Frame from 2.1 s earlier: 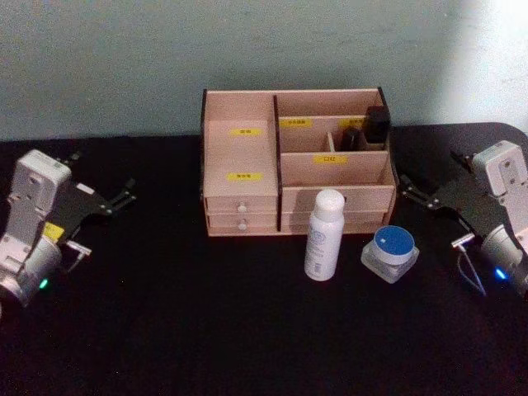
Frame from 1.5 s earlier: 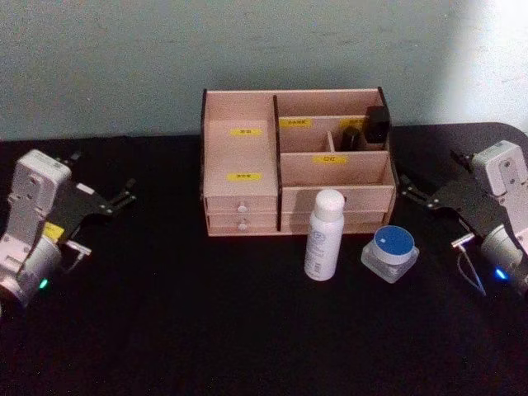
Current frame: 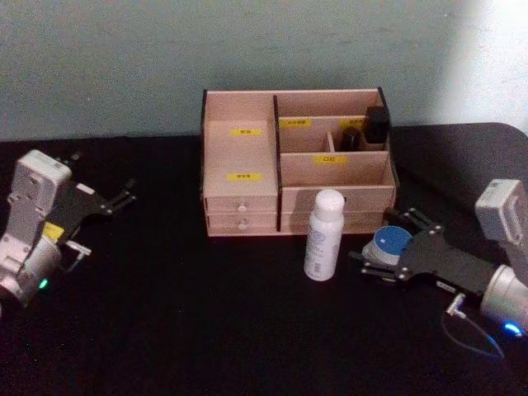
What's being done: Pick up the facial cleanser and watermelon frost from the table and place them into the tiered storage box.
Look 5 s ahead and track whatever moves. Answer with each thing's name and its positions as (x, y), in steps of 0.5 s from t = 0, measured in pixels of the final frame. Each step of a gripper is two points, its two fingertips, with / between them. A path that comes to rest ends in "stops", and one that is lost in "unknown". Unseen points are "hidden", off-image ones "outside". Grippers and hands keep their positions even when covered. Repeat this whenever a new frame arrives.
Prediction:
white facial cleanser bottle: (324, 235) (324, 235) (324, 235) (324, 235) (324, 235) (324, 235) (325, 234) (331, 203) (331, 146) (325, 104) (319, 102)
robot's right gripper: (355, 253)/(388, 211) (329, 257)/(359, 216) (315, 252)/(344, 213) (311, 245)/(340, 209) (311, 245)/(340, 209) (315, 239)/(335, 214) (316, 237)/(333, 216) (321, 213)/(339, 191) (327, 138)/(348, 119) (315, 99)/(338, 83) (309, 99)/(332, 84)

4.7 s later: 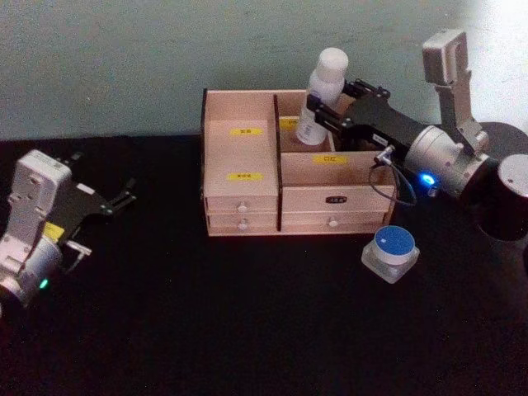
white facial cleanser bottle: (322, 97) (318, 104) (315, 120) (315, 122) (315, 125) stops
robot's right gripper: (312, 97)/(335, 80) (308, 103)/(330, 88) (305, 119)/(326, 104) (306, 123)/(327, 109) (302, 126)/(332, 106) (306, 121)/(343, 95) (351, 143)/(389, 114) (392, 222)/(427, 191) (386, 250)/(420, 221) (379, 249)/(412, 222) (377, 252)/(410, 225)

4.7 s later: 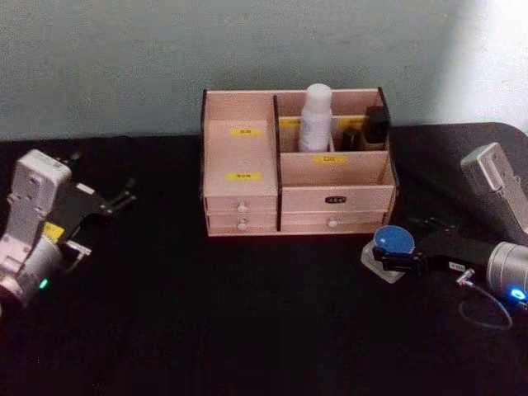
clear jar with blue lid: (390, 254) (391, 254) (391, 253) (391, 253) (385, 253) (351, 227) (302, 191) (263, 164) (245, 156) stops
robot's right gripper: (377, 250)/(411, 223) (376, 254)/(409, 226) (376, 253)/(409, 226) (380, 249)/(404, 229) (377, 250)/(399, 229) (344, 224)/(364, 199) (290, 186)/(310, 160) (252, 160)/(271, 134) (232, 153)/(252, 128) (231, 149)/(250, 126) (233, 148)/(253, 125)

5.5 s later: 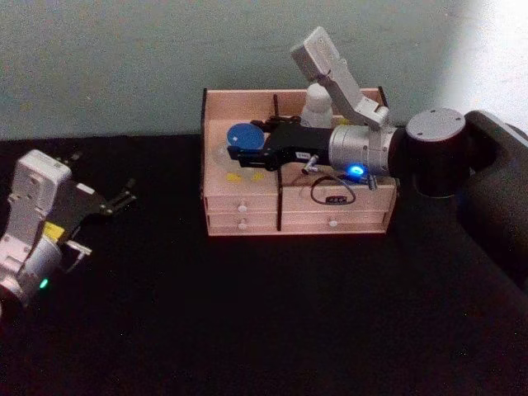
robot's right gripper: (232, 148)/(253, 126) (229, 154)/(257, 121) (234, 147)/(263, 115) (278, 162)/(307, 126) (395, 150)/(439, 124) (460, 161)/(515, 144) (449, 192)/(501, 174) stops

